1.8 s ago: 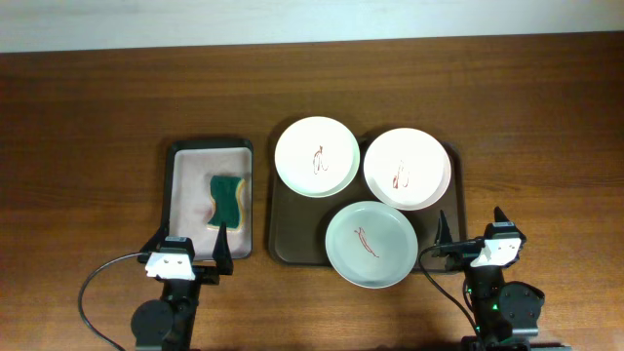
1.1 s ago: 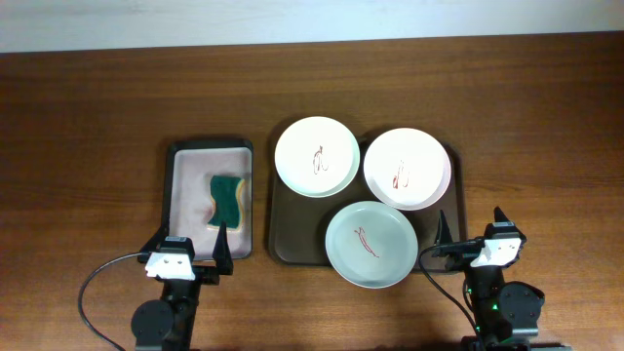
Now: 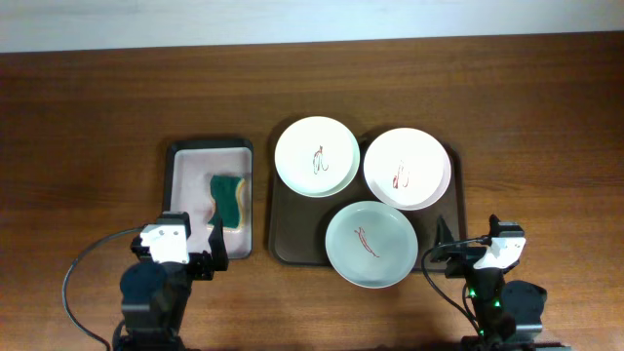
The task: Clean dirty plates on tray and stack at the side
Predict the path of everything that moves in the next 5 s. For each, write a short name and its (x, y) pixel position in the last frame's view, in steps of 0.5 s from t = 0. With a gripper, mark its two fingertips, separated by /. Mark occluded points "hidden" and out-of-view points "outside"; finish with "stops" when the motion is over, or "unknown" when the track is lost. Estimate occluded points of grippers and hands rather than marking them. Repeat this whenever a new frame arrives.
green and yellow sponge: (226, 202) (226, 202) (226, 202) (228, 203) (230, 206) (229, 205) (229, 206) (228, 201) (226, 196) (229, 199) (240, 199)
pale blue plate: (371, 244) (371, 244) (371, 244) (371, 244) (371, 244) (371, 244) (366, 243) (354, 236) (349, 232) stops
robot's left gripper: (167, 219)/(219, 220) (176, 208)/(225, 207) (193, 188)/(234, 188) (218, 202)/(244, 203) (232, 206)/(232, 206) (229, 203)/(229, 203) (229, 205)/(229, 205) (231, 205)/(231, 205) (229, 195)/(229, 195) (220, 198)/(220, 198) (252, 202)/(252, 202)
robot's right gripper: (440, 218)/(488, 218) (428, 227)/(474, 230) (410, 216)/(451, 222) (410, 216)/(451, 222) (413, 221)/(445, 227) (403, 237)/(418, 239) (406, 240)/(413, 241) (394, 230)/(395, 230) stops

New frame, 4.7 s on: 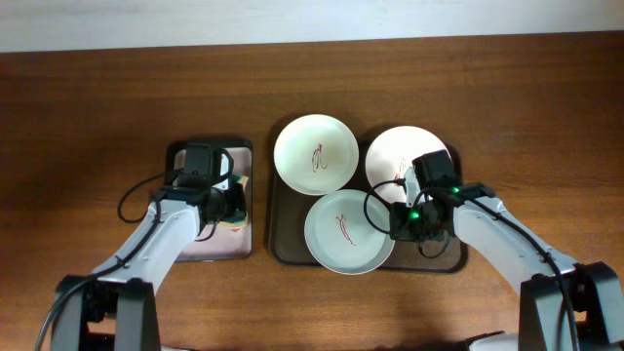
green and yellow sponge: (232, 202) (246, 198) (229, 174) (227, 161) (258, 173) (290, 185) (326, 208) (357, 230) (345, 219) (334, 209) (331, 220)
pale blue plate: (349, 232) (349, 232) (349, 232) (349, 232) (349, 232) (349, 232) (349, 232) (349, 230) (344, 227) (339, 224) (339, 225)
small tray of soapy water: (208, 199) (219, 200) stops
robot's left gripper: (234, 200)/(234, 200) (254, 204)/(254, 204) (231, 161)/(231, 161) (206, 154)/(206, 154) (213, 170)/(213, 170) (250, 195)/(250, 195) (346, 210)/(346, 210) (355, 228)/(355, 228) (336, 224)/(336, 224) (332, 208)/(332, 208) (328, 221)/(328, 221)

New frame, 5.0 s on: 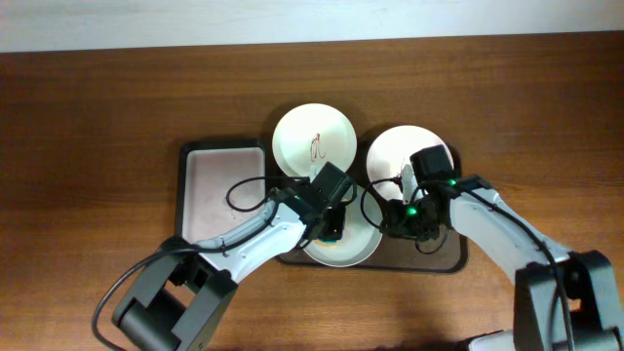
green and yellow sponge: (331, 220) (326, 223) (267, 197) (232, 187) stops
pale blue plate: (339, 225) (347, 226) (349, 224) (365, 195) (355, 180) (367, 174) (465, 179) (518, 186) (510, 191) stops
robot's left gripper: (328, 221)/(328, 221) (324, 223)/(324, 223) (265, 194)/(265, 194) (233, 187)/(233, 187) stops
robot's right gripper: (381, 230)/(394, 231) (384, 235)/(389, 236) (388, 235)/(388, 235) (418, 199)/(419, 199) (384, 183)/(384, 183) (395, 178)/(395, 178) (504, 182)/(504, 183) (542, 223)/(543, 224) (442, 147)/(460, 156) (359, 107)/(388, 101) (341, 137)/(355, 133)

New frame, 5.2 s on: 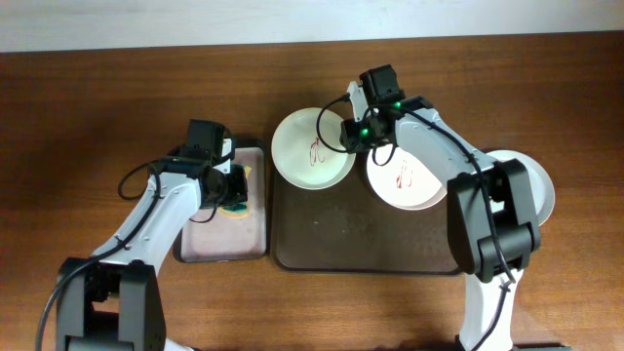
green and yellow sponge: (233, 192) (235, 191) (251, 195) (278, 201) (306, 208) (298, 194) (324, 213) (321, 207) (275, 186) (237, 189) (232, 198)
cream plate: (313, 148) (319, 189) (321, 210) (319, 212) (316, 215) (316, 215) (316, 215) (316, 215) (316, 215) (331, 193) (330, 168)
robot's left gripper: (235, 190)/(235, 190) (235, 190)/(235, 190) (266, 184)/(266, 184) (317, 200)/(317, 200) (314, 211)/(314, 211) (293, 192)/(293, 192) (320, 212)/(320, 212) (300, 216)/(300, 216) (263, 188)/(263, 188) (228, 180)/(228, 180) (235, 202)/(235, 202)
robot's right gripper: (341, 141)/(355, 138) (355, 179)/(356, 179) (355, 213)/(358, 212) (356, 212)/(356, 212) (356, 212)/(356, 212) (355, 212)/(355, 212) (355, 212)/(356, 212) (355, 212)/(355, 212) (355, 212)/(355, 212) (382, 175)/(382, 175) (366, 164)/(366, 164)

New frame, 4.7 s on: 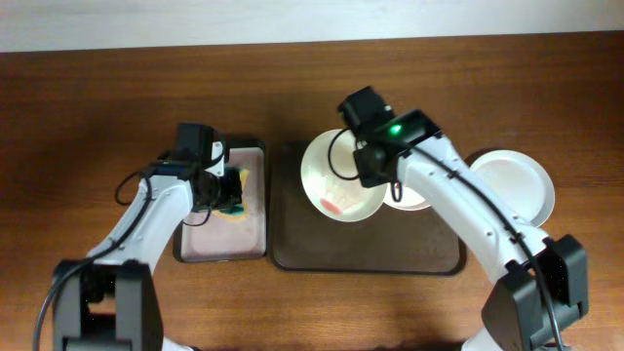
cream plate: (345, 175) (318, 162) (312, 155) (391, 143) (490, 162) (510, 186) stops
pale pink plate: (408, 169) (408, 169) (408, 169) (408, 169) (408, 169) (408, 169) (408, 169) (404, 169) (362, 193) (359, 194) (354, 190)
robot's right gripper: (386, 167)/(387, 167) (356, 160)/(356, 160) (348, 156)/(348, 156) (419, 152)/(419, 152) (530, 192)/(531, 192) (528, 200)/(541, 215) (451, 154)/(471, 161) (438, 169)/(443, 170) (400, 197)/(403, 198) (395, 181)/(406, 182) (392, 197)/(392, 197)

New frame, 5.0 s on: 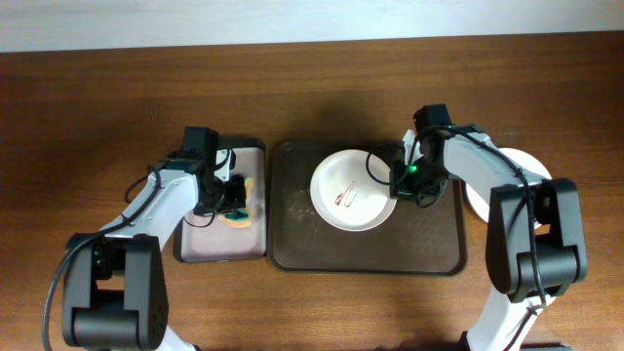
green and yellow sponge: (236, 203) (239, 181) (240, 172) (242, 156) (311, 167) (354, 181) (350, 195) (316, 186) (260, 192) (233, 201) (234, 201)
pale pink plate: (354, 190) (353, 192) (353, 192) (353, 192) (353, 192) (352, 193) (350, 196) (349, 197) (352, 198) (367, 189) (383, 171)
robot's left gripper: (238, 201)/(238, 201) (240, 173)/(240, 173) (240, 171)/(240, 171) (242, 156)/(242, 156) (299, 163)/(299, 163) (365, 180)/(365, 180) (350, 198)/(350, 198) (326, 179)/(326, 179) (245, 184)/(245, 184) (230, 200)/(230, 200) (233, 197)/(233, 197)
robot's right gripper: (392, 197)/(392, 197) (391, 198)/(391, 198) (391, 198)/(391, 198) (391, 198)/(391, 198) (391, 198)/(391, 198) (391, 198)/(391, 198) (388, 201)/(388, 201) (383, 199)/(393, 202) (389, 200)/(389, 200) (423, 183)/(424, 183) (423, 167)/(423, 167)

